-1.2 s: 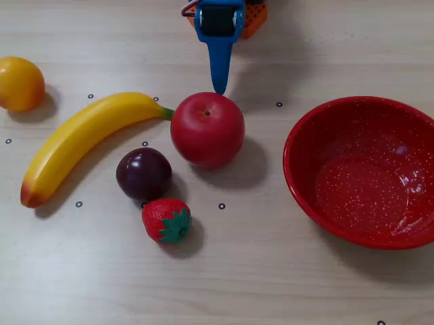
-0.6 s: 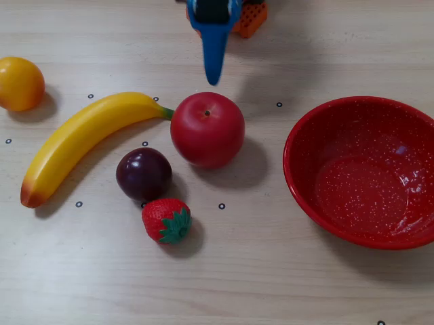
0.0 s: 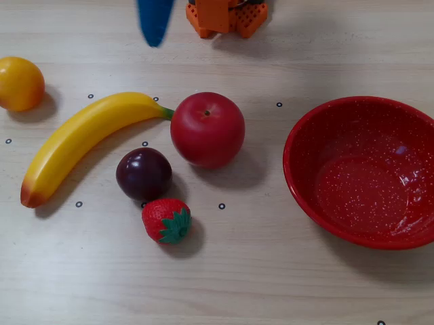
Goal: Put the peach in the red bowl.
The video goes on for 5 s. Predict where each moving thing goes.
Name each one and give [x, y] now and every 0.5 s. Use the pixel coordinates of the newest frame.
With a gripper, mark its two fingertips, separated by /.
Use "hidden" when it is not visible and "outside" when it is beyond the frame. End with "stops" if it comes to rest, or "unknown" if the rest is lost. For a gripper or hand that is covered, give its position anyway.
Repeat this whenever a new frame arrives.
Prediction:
yellow-orange peach: [18, 84] [18, 84] [18, 84] [18, 84] [18, 84] [18, 84] [18, 84] [16, 83] [16, 83] [17, 83] [9, 65]
blue robot gripper: [153, 47]/[157, 45] [67, 28]/[73, 23] [0, 20]/[5, 10] [0, 64]/[9, 26] [6, 91]/[23, 51] [11, 95]/[27, 55] [17, 106]/[31, 64] [17, 111]/[30, 67] [15, 116]/[28, 69] [12, 114]/[24, 68] outside

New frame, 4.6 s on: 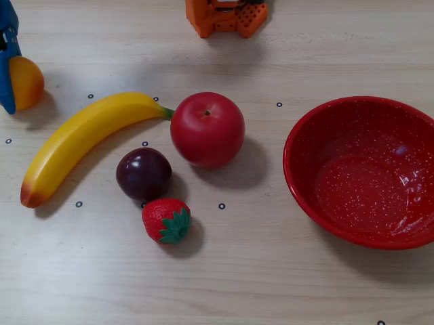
yellow-orange peach: [17, 83] [8, 60] [55, 43] [326, 51] [353, 146] [347, 181] [342, 184] stops
blue robot gripper: [12, 114]/[23, 68] outside outside [352, 75]/[299, 53] [376, 181]/[333, 138] [377, 212]/[324, 155] [342, 79]/[335, 75] outside [210, 49]/[211, 49] [210, 76]/[211, 75] [210, 97]/[212, 95]

